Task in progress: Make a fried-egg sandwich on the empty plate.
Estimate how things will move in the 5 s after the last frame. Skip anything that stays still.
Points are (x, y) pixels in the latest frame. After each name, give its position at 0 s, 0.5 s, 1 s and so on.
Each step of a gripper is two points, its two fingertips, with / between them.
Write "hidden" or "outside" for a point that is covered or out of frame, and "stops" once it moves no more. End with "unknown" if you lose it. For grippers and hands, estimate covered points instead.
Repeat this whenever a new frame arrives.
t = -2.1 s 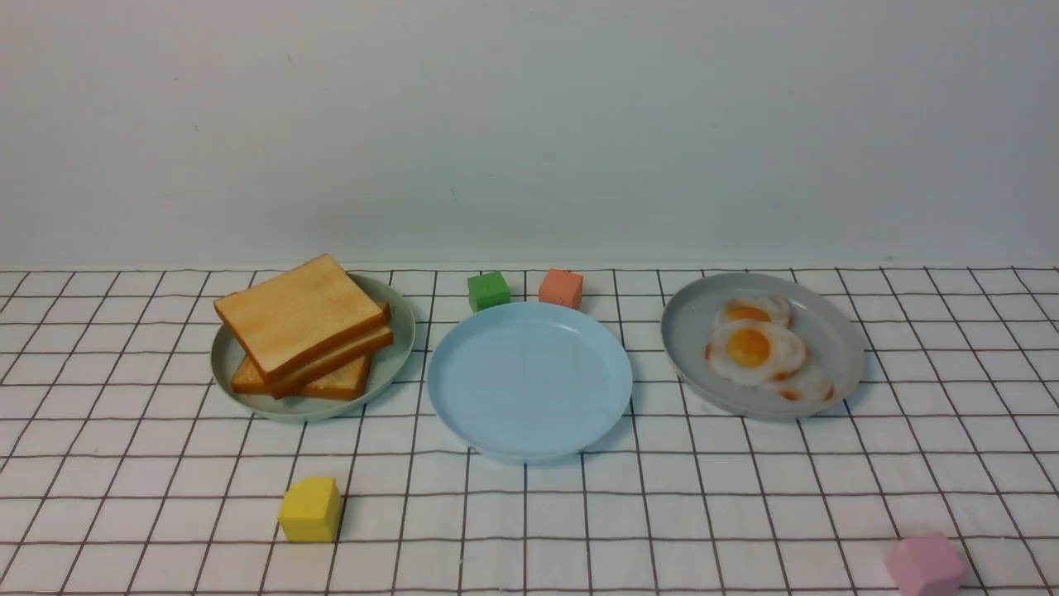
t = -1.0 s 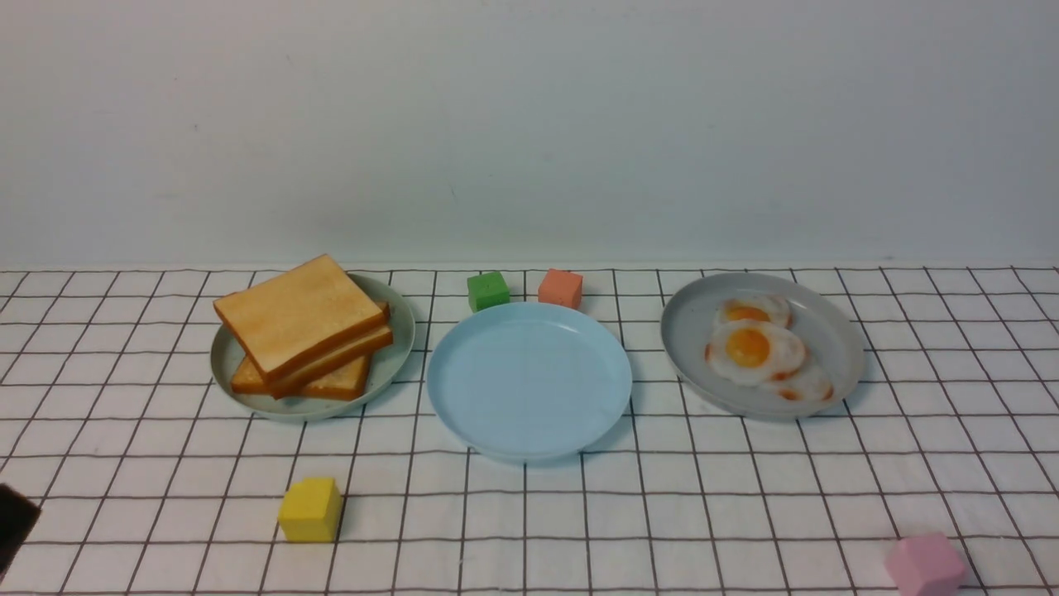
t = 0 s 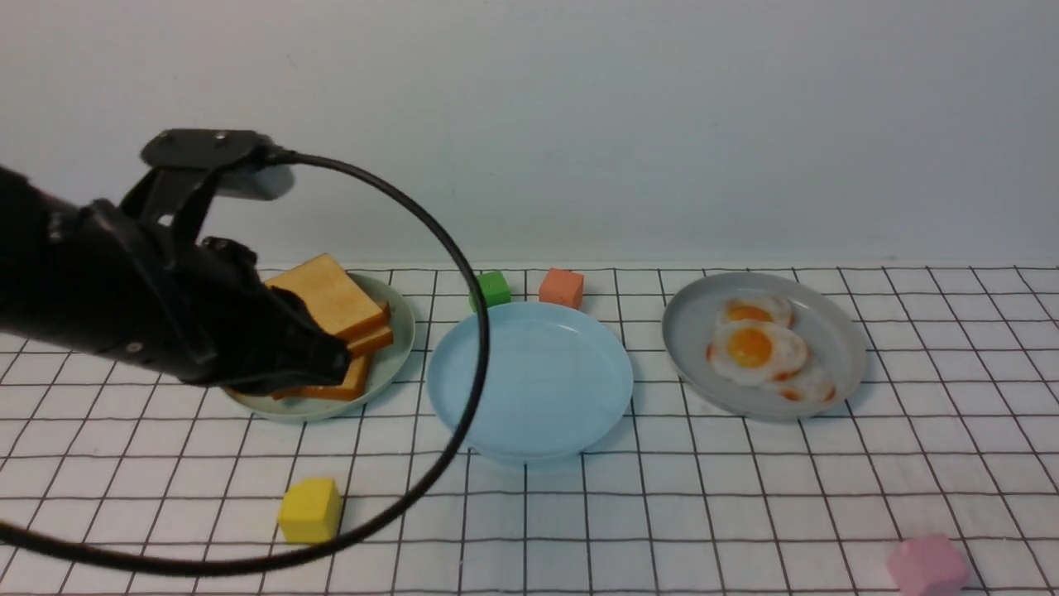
toast slice: (299, 316) (299, 316) (299, 316) (295, 317) (295, 308) (360, 296) (531, 369) (536, 385) stops
robot's left gripper: (335, 367)/(335, 367) (333, 331)/(333, 331) (302, 290)/(327, 300) (298, 319)/(334, 339) (317, 325)/(317, 326) (419, 287)/(420, 287) (570, 375)/(573, 378) (547, 352)/(588, 396) (480, 268)/(480, 268) (329, 384)/(329, 384) (326, 336)/(326, 336)
robot's right gripper: outside outside outside outside outside outside outside outside (925, 380)/(932, 377) (831, 332)/(855, 337) (764, 329)/(806, 344)

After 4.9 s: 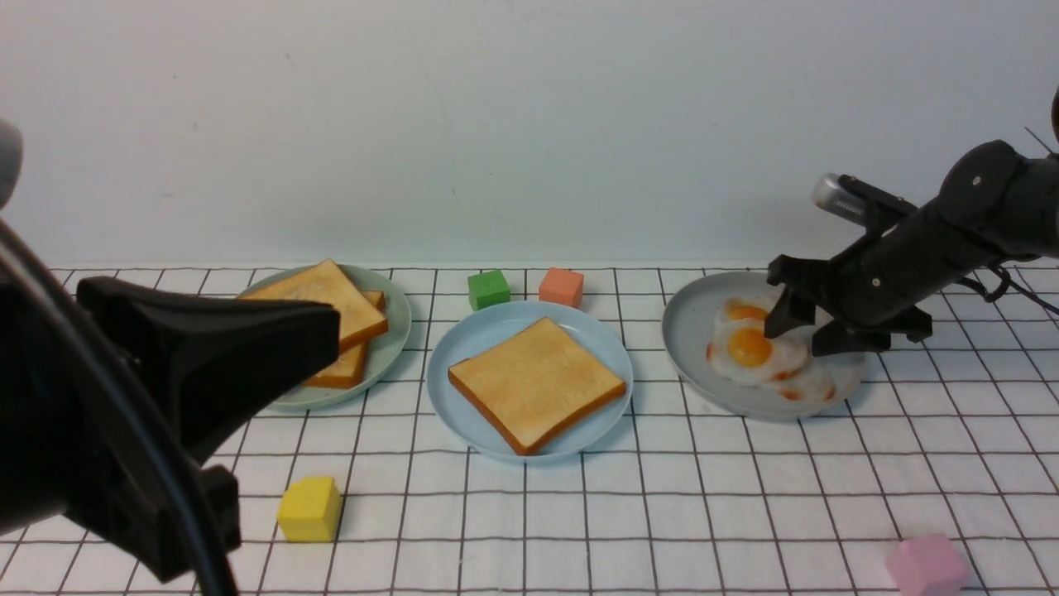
toast slice: (303, 316) (303, 316) (303, 316) (303, 316) (303, 316) (303, 316) (303, 316) (303, 316) (302, 321) (301, 325) (333, 319)
fried egg: (755, 351) (753, 349) (746, 348) (764, 330) (624, 328) (528, 348) (517, 371) stops
robot's left gripper: (327, 330)/(327, 330) (323, 350)/(323, 350) (323, 351)/(323, 351) (321, 358)/(321, 358) (312, 350)/(313, 350) (311, 349)/(312, 350) (310, 349)/(312, 350) (345, 439)/(345, 439) (322, 358)/(322, 358) (301, 317)/(334, 333) (307, 345)/(334, 361)
robot's right gripper: (767, 328)/(810, 344) (759, 329)/(802, 345) (770, 338)/(790, 344) (793, 305)/(799, 307) (701, 250)/(706, 252) (545, 322)/(550, 325) (555, 336)/(577, 346) (724, 234)/(731, 235) (895, 383)/(897, 381) (986, 492)/(988, 489) (974, 501)/(976, 497)

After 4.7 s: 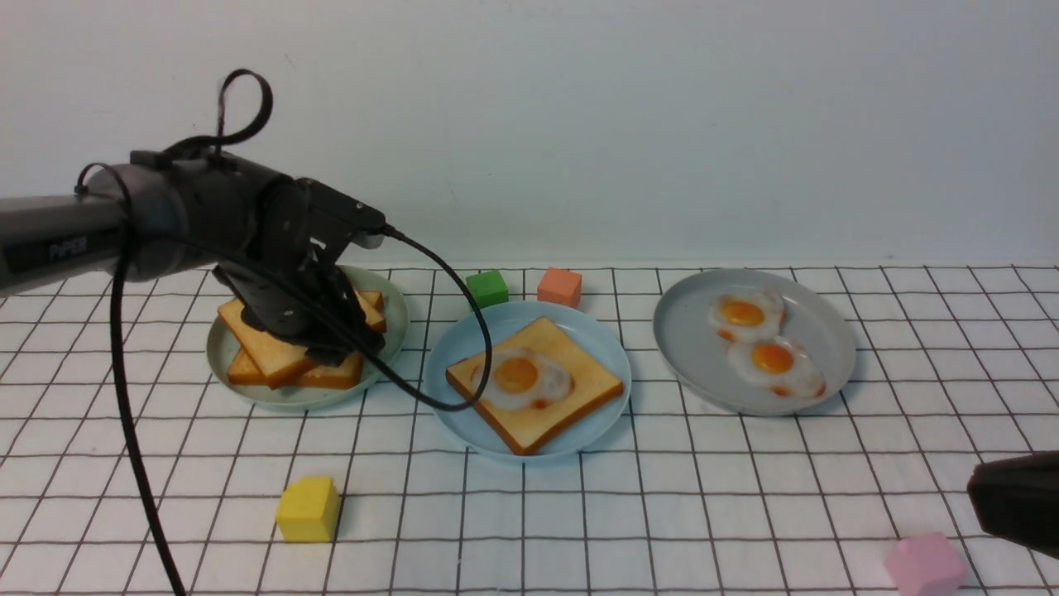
toast slice: (301, 326) (355, 314) (408, 302) (503, 335) (521, 359) stops
robot's left gripper: (303, 335)/(340, 355) (314, 350)/(321, 354) (366, 293)/(370, 296) (527, 368)/(532, 371) (539, 387)/(543, 390) (539, 383)/(556, 397) (570, 305)/(602, 318) (332, 357)/(332, 357) (121, 580)/(121, 580) outside outside
robot's right gripper: (981, 498)/(983, 494) (971, 505)/(973, 500) (1015, 496)/(1017, 491) outside outside outside outside outside outside outside outside

